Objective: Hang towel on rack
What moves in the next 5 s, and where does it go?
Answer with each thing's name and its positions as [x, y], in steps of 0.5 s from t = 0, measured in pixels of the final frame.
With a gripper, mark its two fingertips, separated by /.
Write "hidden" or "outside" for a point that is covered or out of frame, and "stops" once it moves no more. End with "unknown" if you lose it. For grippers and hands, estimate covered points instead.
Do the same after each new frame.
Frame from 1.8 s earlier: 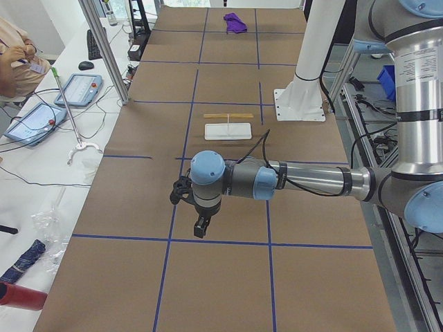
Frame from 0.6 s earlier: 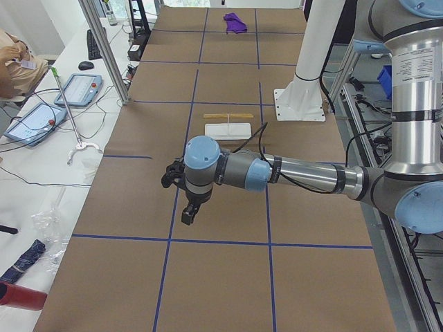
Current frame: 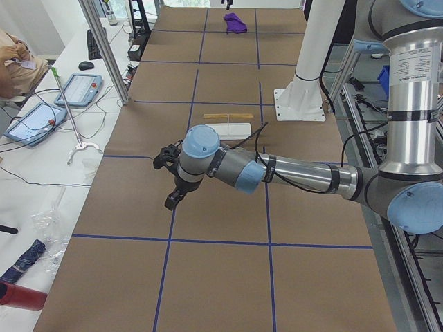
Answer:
purple towel: [235, 24] [235, 24] [235, 24] [235, 24] [232, 23] [227, 23] [221, 23] [213, 32] [206, 41] hidden [207, 73]
robot's left gripper: [172, 206]/[188, 188] [163, 199]/[181, 182] [162, 196]/[181, 180] [162, 195]/[180, 179] [161, 194]/[180, 178] [160, 191]/[179, 175] [157, 174]/[177, 160] [161, 142]/[172, 125] [178, 101]/[177, 85] [191, 77]/[185, 65] [201, 76]/[194, 65]
robot's right gripper: [228, 10]/[223, 5] [232, 17]/[226, 12] [231, 18]/[226, 13] [230, 20]/[228, 18] [228, 20]/[228, 20] [225, 17]/[224, 17] [218, 6]/[217, 6] [211, 13]/[211, 13] [204, 20]/[204, 20] [201, 33]/[200, 33] [205, 37]/[205, 37]

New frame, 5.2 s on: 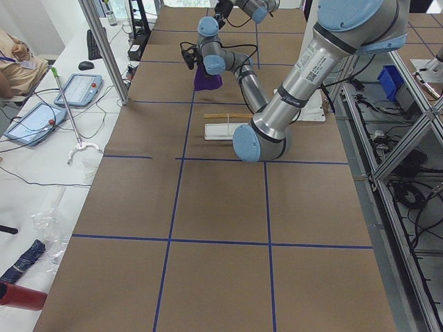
purple towel: [207, 73] [215, 78] [217, 79] [219, 80] [221, 80] [221, 81] [221, 82] [216, 90] [215, 98] [221, 105] [227, 114]
robot's left gripper: [205, 77]/[198, 66] [209, 74]/[203, 62] [210, 75]/[203, 63] [214, 75]/[207, 63] [214, 75]/[211, 68] [213, 72]/[212, 72] [213, 74]/[213, 74] [213, 76]/[213, 76] [215, 78]/[215, 78] [220, 86]/[220, 85] [225, 105]/[225, 105]
robot's right gripper: [207, 39]/[207, 39] [212, 42]/[212, 42] [216, 45]/[216, 45] [219, 46]/[219, 46] [220, 47]/[220, 47] [220, 46]/[220, 46] [220, 47]/[220, 47] [225, 48]/[220, 48] [231, 51]/[220, 49] [223, 52]/[215, 47] [220, 47]/[214, 41]

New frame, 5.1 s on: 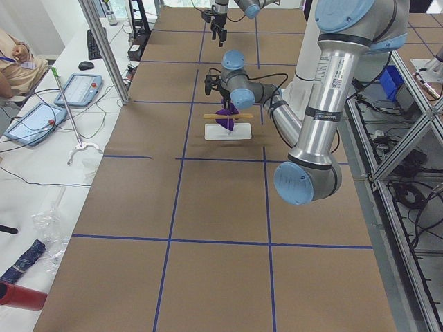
robot's left gripper: [225, 107]/[225, 107] [225, 120]/[225, 120] [224, 125]/[224, 125] [220, 132]/[223, 124] [207, 141]/[213, 125] [195, 163]/[199, 147] [186, 205]/[193, 186] [203, 241]/[211, 217] [209, 246]/[217, 222] stops
robot's right gripper: [220, 47]/[214, 40] [219, 41]/[212, 34] [218, 39]/[211, 33] [216, 37]/[211, 29] [216, 30]/[213, 22] [220, 18]/[220, 10] [227, 6]/outside stops

